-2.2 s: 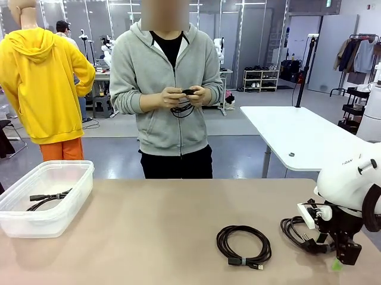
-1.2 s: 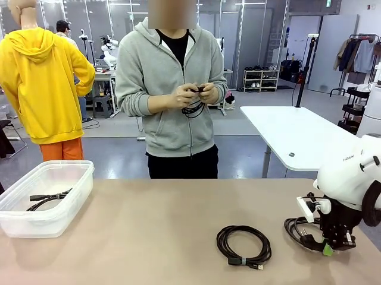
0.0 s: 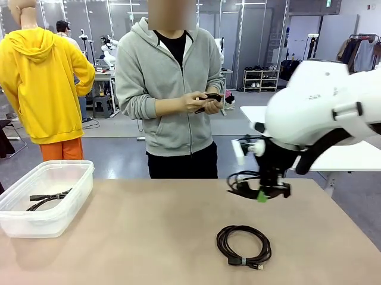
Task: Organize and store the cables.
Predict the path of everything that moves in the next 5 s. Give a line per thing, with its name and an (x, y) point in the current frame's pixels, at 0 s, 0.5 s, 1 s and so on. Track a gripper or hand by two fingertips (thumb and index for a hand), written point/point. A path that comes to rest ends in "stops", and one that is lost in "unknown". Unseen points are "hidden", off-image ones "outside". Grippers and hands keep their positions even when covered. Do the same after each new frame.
coiled black power cord: (258, 185) (226, 205) (194, 226) (181, 235) (180, 237) (180, 240) stops
coiled black USB cable: (207, 103) (232, 107) (258, 111) (269, 113) (271, 115) (274, 117) (273, 121) (256, 117) (229, 109) (213, 110) (209, 109)
hand on the left: (203, 94)/(207, 97) (231, 99)/(236, 102) (260, 103)/(265, 107) (271, 112)/(276, 117) (272, 125)/(275, 130) (272, 137)/(275, 144) (278, 123)/(283, 129) (263, 104)/(269, 108) (232, 94)/(237, 98) (213, 95)/(217, 99) (207, 97)/(211, 100)
hand on the right: (211, 93)/(213, 101) (235, 98)/(238, 105) (258, 102)/(263, 109) (271, 105)/(275, 111) (277, 105)/(279, 112) (283, 106)/(283, 112) (281, 108)/(284, 114) (263, 105)/(267, 111) (238, 97)/(238, 104) (222, 98)/(223, 104) (217, 98)/(216, 105)
robot's left gripper: outside outside outside outside outside outside (36, 190)/(40, 169) (81, 213)/(88, 190) (141, 226)/(144, 203) (142, 225)/(145, 201) (169, 245)/(169, 221)
robot's right gripper: (262, 197)/(263, 201) (211, 210)/(211, 214) (183, 237)/(183, 242) (179, 250)/(179, 264) (183, 228)/(180, 249) (220, 203)/(219, 225) (294, 194)/(296, 215) (368, 209)/(380, 236) outside stops

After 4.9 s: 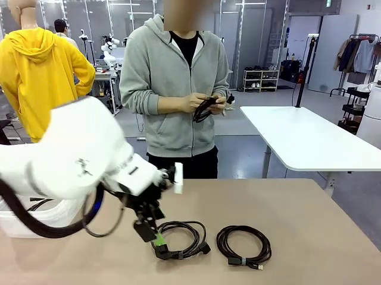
coiled black power cord: (180, 240) (180, 240) (180, 240) (180, 240) (179, 232) (176, 217) (174, 202) (174, 211) (148, 187) (105, 164) (47, 149)
coiled black USB cable: (208, 109) (212, 110) (214, 109) (215, 109) (215, 107) (214, 104) stops
hand on the left: (206, 96)/(210, 99) (211, 98)/(215, 102) (216, 95)/(220, 100) (220, 93)/(224, 99) (220, 89)/(225, 96) (217, 86)/(222, 92) (214, 83)/(219, 88) (215, 81)/(218, 87) (215, 83)/(218, 87) (215, 85)/(217, 88) (214, 88)/(217, 92)
hand on the right: (217, 98)/(215, 105) (217, 99)/(221, 105) (221, 97)/(223, 104) (224, 96)/(225, 103) (224, 93)/(224, 100) (222, 89)/(221, 95) (220, 85)/(218, 90) (221, 82)/(218, 87) (221, 82)/(218, 88) (220, 83)/(217, 88) (218, 85)/(216, 90)
robot's left gripper: (162, 242)/(163, 218) (181, 250)/(179, 228) (187, 266)/(184, 243) (180, 263)/(179, 258) (180, 260)/(179, 255) (180, 253)/(179, 248) (172, 216)/(172, 212) (172, 224)/(172, 219) (164, 214)/(164, 210) (101, 174)/(103, 169) (31, 157)/(33, 153)

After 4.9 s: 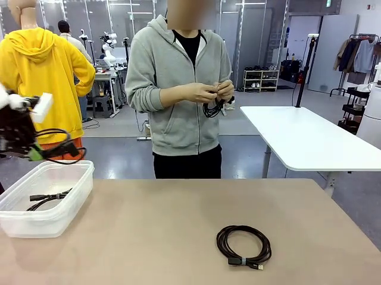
coiled black power cord: (51, 147) (32, 156) (39, 178) (41, 194) (42, 200) (43, 202) stops
coiled black USB cable: (215, 104) (210, 103) (191, 120) (198, 135) (225, 158) (261, 187) (297, 216) (304, 223) stops
hand on the left: (214, 88)/(217, 91) (211, 91)/(214, 96) (186, 115)/(185, 122) (190, 133)/(187, 141) (191, 145)/(188, 153) (187, 155)/(183, 161) (182, 165)/(179, 170) (184, 174)/(181, 178) (173, 179)/(170, 185) (161, 179)/(157, 185) (171, 175)/(168, 181)
hand on the right: (218, 84)/(217, 90) (215, 87)/(214, 92) (195, 114)/(195, 122) (203, 133)/(206, 138) (229, 155)/(236, 158) (264, 180)/(276, 183) (298, 205)/(315, 208) (263, 172)/(268, 179) (238, 158)/(240, 163) (233, 162)/(235, 167) (238, 166)/(240, 171)
robot's left gripper: (42, 159)/(44, 154) (17, 165)/(19, 161) (26, 187)/(28, 184) (34, 200)/(38, 190) (33, 200)/(40, 181) (31, 197)/(38, 177) (32, 198)/(39, 178) (32, 198)/(39, 178) (31, 188)/(36, 168) outside outside

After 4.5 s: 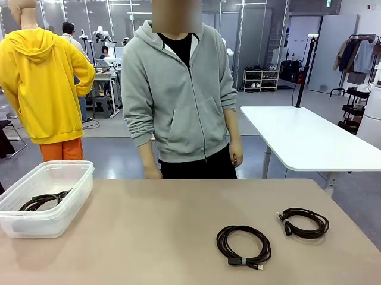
hand on the left: (161, 179)/(157, 185) (171, 175)/(168, 181) (181, 171)/(178, 177) (184, 168)/(182, 174) (172, 168)/(170, 173) (163, 168)/(161, 173) (158, 170)/(156, 175) (154, 172)/(151, 177) (155, 172)/(152, 178) (161, 173)/(158, 178) (161, 173)/(158, 178)
hand on the right: (233, 162)/(235, 167) (238, 166)/(240, 171) (243, 170)/(244, 175) (245, 173)/(245, 178) (232, 174)/(234, 179) (223, 174)/(225, 179) (218, 173)/(220, 178) (213, 172)/(215, 177) (215, 171)/(216, 177) (220, 172)/(221, 178) (220, 172)/(221, 178)
robot's left gripper: outside outside outside outside outside outside outside outside/(23, 193) (52, 250)/(91, 210) (52, 247)/(91, 206) (94, 255)/(126, 220)

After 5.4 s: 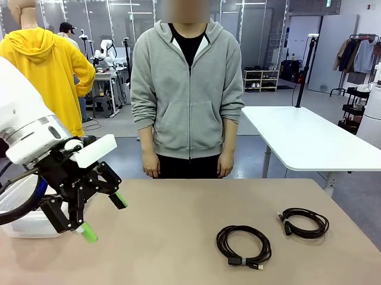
coiled black USB cable: (243, 246) (243, 246) (243, 246) (243, 246) (243, 246) (243, 246) (243, 246) (240, 240) (221, 202) (141, 161) (57, 159)
robot's left gripper: (95, 241)/(124, 209) (144, 243)/(162, 211) (205, 247)/(213, 218) (240, 257)/(240, 227) (248, 268)/(244, 240) (246, 266)/(245, 258) (245, 265)/(244, 257) (245, 261)/(244, 257) (225, 212)/(226, 208) (128, 172)/(132, 169) (29, 175)/(32, 171)

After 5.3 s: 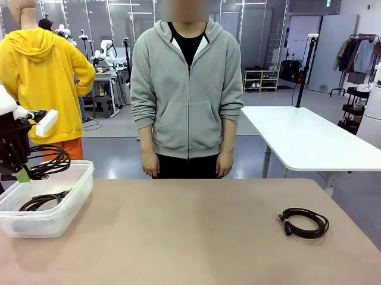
coiled black USB cable: (40, 163) (37, 163) (51, 176) (53, 194) stops
robot's left gripper: (25, 181)/(28, 177) (28, 179)/(29, 176) (51, 186)/(50, 181) (57, 187)/(53, 175) (58, 186)/(54, 173) (59, 186)/(54, 172) (59, 185)/(54, 172) (59, 185)/(54, 172) (60, 184)/(55, 171) (15, 144)/(20, 135) outside

